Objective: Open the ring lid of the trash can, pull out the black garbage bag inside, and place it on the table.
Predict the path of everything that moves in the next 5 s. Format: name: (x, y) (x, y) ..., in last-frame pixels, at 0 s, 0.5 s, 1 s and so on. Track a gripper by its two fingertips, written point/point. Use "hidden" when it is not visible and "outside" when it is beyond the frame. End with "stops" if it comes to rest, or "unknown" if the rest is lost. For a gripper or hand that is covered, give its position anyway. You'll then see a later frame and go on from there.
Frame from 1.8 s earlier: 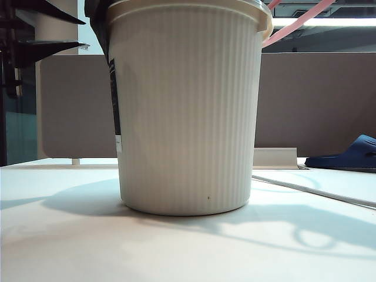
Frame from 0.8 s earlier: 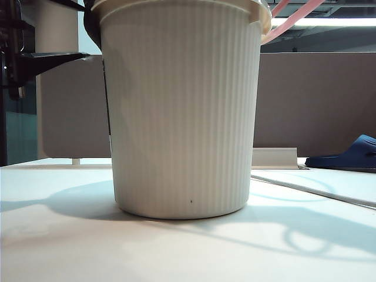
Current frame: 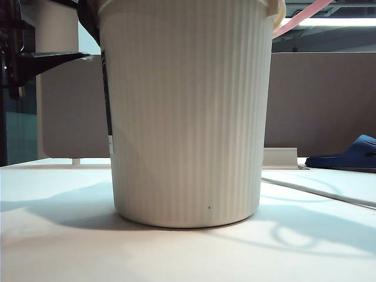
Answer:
left gripper: (89, 11)/(92, 55) (94, 0)/(98, 45) outside outside outside outside outside outside outside outside outside

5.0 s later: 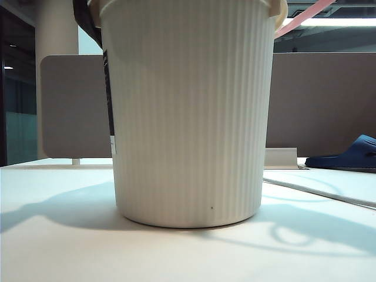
beige ribbed trash can: (189, 100) (189, 100) (189, 100) (188, 100) (184, 100) (183, 99) (178, 100) (168, 100) (165, 99) (159, 102) (158, 102)
pink ring lid: (301, 5) (301, 5) (301, 5) (301, 5) (299, 3) (298, 3) (295, 4) (289, 4) (291, 5) (286, 5) (284, 5)

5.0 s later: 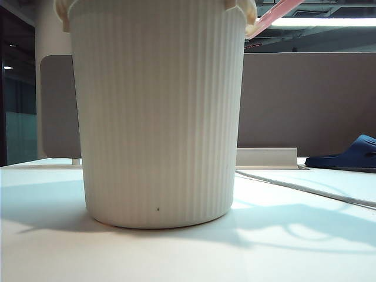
black garbage bag: hidden hidden hidden hidden hidden hidden hidden hidden (23, 17) (13, 28) (20, 65)

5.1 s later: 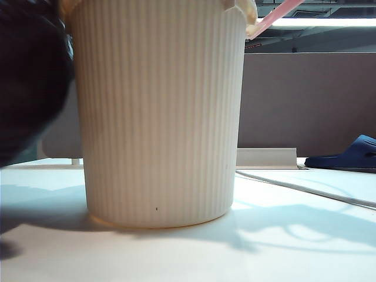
beige ribbed trash can: (158, 102) (158, 102) (158, 102) (142, 105) (130, 108) (121, 109) stops
pink ring lid: (284, 5) (284, 5) (284, 5) (272, 2) (264, 1) (258, 1) stops
black garbage bag: (21, 70) (28, 97) (32, 106) (25, 113) (17, 124) (12, 131) stops

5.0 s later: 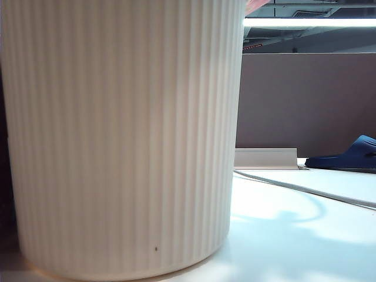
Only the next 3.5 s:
black garbage bag: (12, 132) (12, 132) (12, 132) (12, 138) (12, 148) (12, 163) (12, 170) (12, 170)
right gripper: outside outside outside outside (354, 19)/(362, 28) (359, 64)/(368, 70) (361, 106)/(363, 110) (364, 104)/(366, 109)

